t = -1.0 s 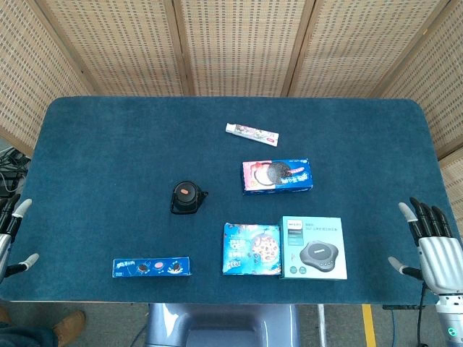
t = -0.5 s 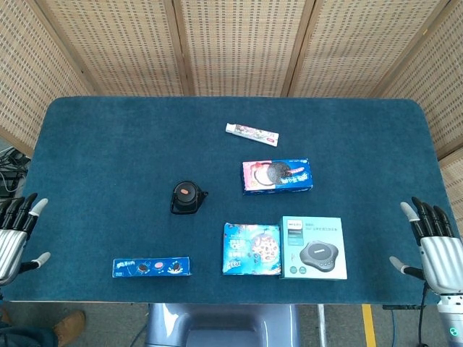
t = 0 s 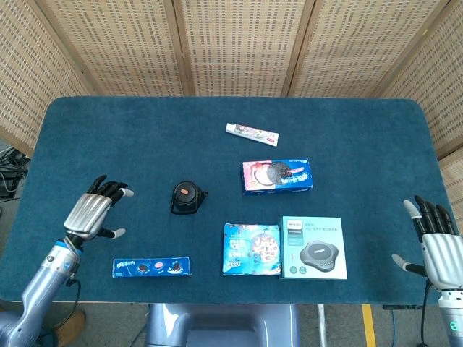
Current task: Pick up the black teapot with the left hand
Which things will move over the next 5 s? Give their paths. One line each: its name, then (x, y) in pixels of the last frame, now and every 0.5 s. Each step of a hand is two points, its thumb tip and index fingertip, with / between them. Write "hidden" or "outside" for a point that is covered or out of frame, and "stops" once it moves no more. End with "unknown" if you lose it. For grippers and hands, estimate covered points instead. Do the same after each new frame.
black teapot: (187, 197) (187, 197) (187, 197) (187, 197) (187, 198) (188, 200) (189, 201) (191, 204) (187, 212) (175, 222) (164, 214)
left robot hand: (124, 231)/(132, 194) (158, 226)/(163, 201) (175, 228)/(179, 205) (184, 230)/(187, 208) (187, 234)/(190, 210) (187, 238)/(190, 215) (188, 239)/(191, 216) (188, 239)/(183, 224) (192, 234)/(173, 224) (185, 222)/(162, 218) (170, 206)/(153, 215)

